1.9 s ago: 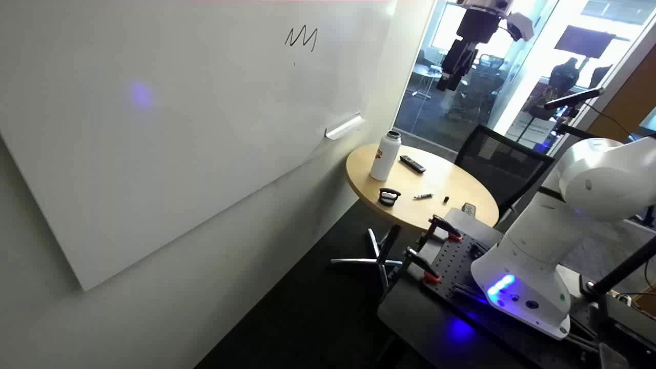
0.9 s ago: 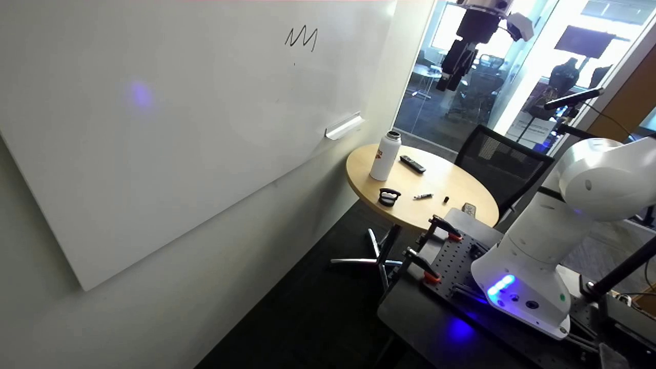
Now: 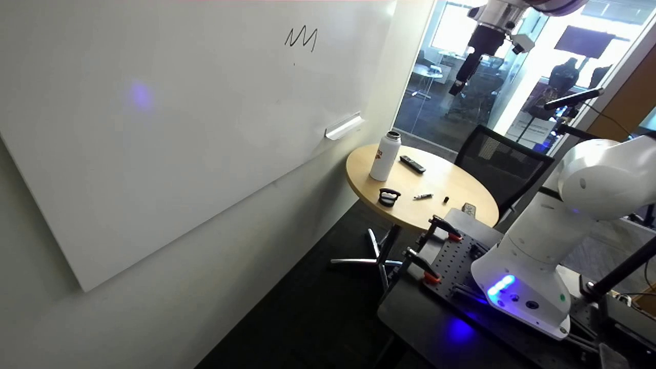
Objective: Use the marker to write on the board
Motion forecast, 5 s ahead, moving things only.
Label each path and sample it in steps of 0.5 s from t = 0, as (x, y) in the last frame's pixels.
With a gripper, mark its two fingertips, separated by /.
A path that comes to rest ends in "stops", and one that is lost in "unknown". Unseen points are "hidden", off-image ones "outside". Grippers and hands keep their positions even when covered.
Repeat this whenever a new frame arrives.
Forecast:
gripper: (455, 90)/(452, 94) (454, 103)/(447, 108) (450, 98)/(443, 106) (453, 123)/(452, 136) (460, 138)/(465, 152) (458, 138)/(463, 152) (441, 148)/(451, 163) (437, 175)/(449, 188) (436, 185)/(449, 196) (440, 181)/(454, 192) (429, 185)/(442, 196)

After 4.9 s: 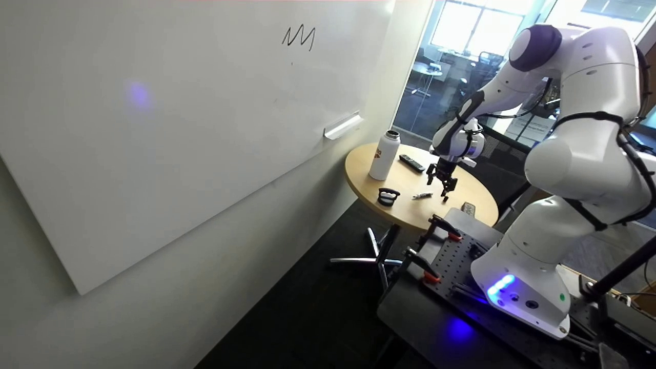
black and white marker: (423, 197) (423, 197) (423, 197) (423, 195) (423, 189) (426, 179) (434, 154) (429, 141) (420, 129) (410, 106) (402, 90)
gripper: (430, 185)/(443, 196) (426, 186)/(438, 197) (424, 186)/(437, 197) (424, 189)/(432, 197) (425, 191)/(427, 194) (433, 179)/(435, 181) (442, 154)/(443, 157) (439, 147)/(440, 150) (427, 147)/(429, 149) (419, 111)/(420, 113) (408, 96)/(408, 99)

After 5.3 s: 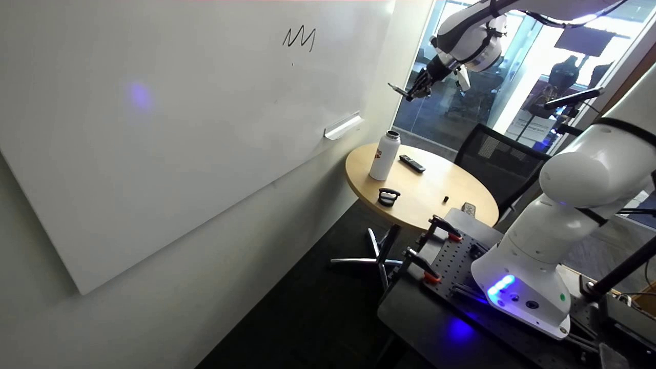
black and white marker: (400, 90) (402, 91) (404, 91) (403, 87) (400, 79) (392, 76) (384, 73) (378, 69) (372, 64) (368, 58) (372, 53)
gripper: (409, 96)/(409, 99) (409, 91)/(408, 94) (413, 96)/(411, 100) (415, 93)/(413, 96) (410, 80)/(408, 83) (396, 74)/(394, 78) (394, 76)/(392, 79) (385, 72)/(383, 76) (377, 69)/(375, 73) (378, 62)/(376, 65) (383, 58)/(381, 61)

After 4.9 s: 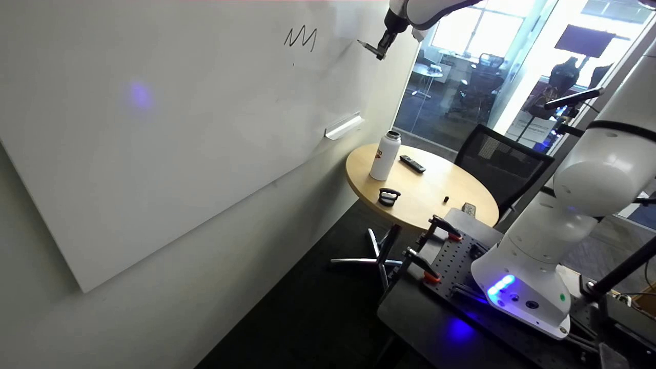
black and white marker: (371, 48) (373, 63) (369, 60) (368, 60) (369, 61) (370, 63) (373, 57) (374, 56) (375, 58) (376, 60) (376, 65)
gripper: (381, 54)/(379, 57) (384, 68)/(382, 71) (380, 64)/(379, 67) (379, 63)/(377, 66) (384, 53)/(382, 56) (381, 63)/(380, 66) (384, 61)/(382, 64) (387, 57)/(385, 60) (385, 66)/(383, 69) (392, 55)/(389, 58) (387, 70)/(385, 73)

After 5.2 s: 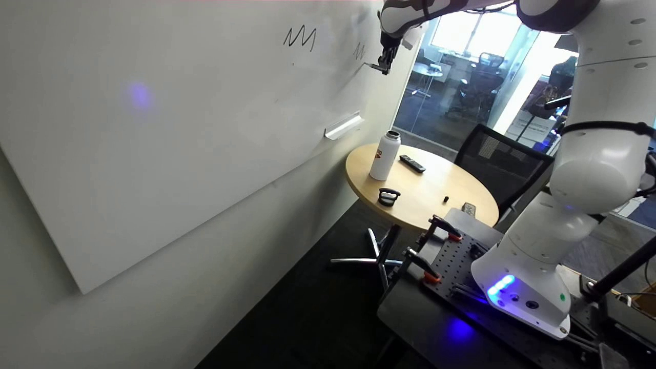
black and white marker: (376, 67) (377, 59) (377, 56) (381, 59) (394, 73) (402, 84) (413, 98) (430, 128) (438, 159) (437, 164) (435, 177)
gripper: (387, 70)/(385, 73) (390, 60)/(388, 62) (386, 62)/(384, 64) (390, 57)/(388, 60) (404, 76)/(402, 79) (416, 91)/(415, 94) (420, 98)/(419, 101) (444, 132)/(443, 135) (448, 165)/(448, 168) (448, 166)/(448, 170) (447, 178)/(446, 182)

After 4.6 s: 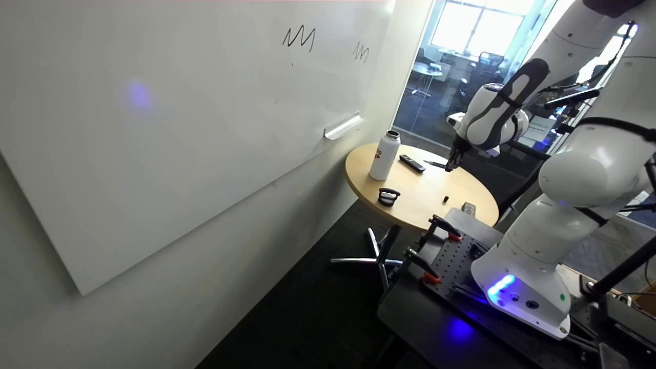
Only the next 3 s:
black and white marker: (437, 164) (435, 180) (433, 190) (432, 198) (434, 202) stops
gripper: (448, 167)/(448, 170) (445, 182)/(445, 186) (441, 196)/(441, 199) (445, 201)/(444, 204) (444, 194)/(443, 204) (446, 177)/(446, 192) (451, 172)/(451, 187)

